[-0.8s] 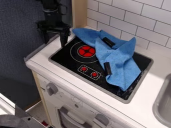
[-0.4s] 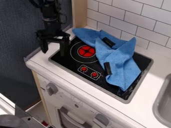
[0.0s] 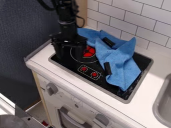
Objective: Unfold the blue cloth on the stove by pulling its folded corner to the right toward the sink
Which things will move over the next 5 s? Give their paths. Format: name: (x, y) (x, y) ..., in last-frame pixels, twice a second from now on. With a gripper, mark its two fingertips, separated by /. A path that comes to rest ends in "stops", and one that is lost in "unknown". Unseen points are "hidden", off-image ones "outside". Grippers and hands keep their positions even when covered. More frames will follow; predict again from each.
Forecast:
blue cloth: (114, 56) (114, 56) (114, 56) (114, 56) (113, 56) (114, 56) (116, 57) (119, 58) (122, 60) stops
black robot gripper: (60, 59)/(79, 60) (79, 65)/(99, 66) (92, 70)/(112, 72) (97, 74)/(114, 76) (104, 76)/(109, 77) (109, 75)/(113, 74) (133, 73)/(137, 73) (143, 77)/(149, 79) (143, 78)/(158, 83) (134, 66)/(157, 74) (110, 52)/(130, 59)

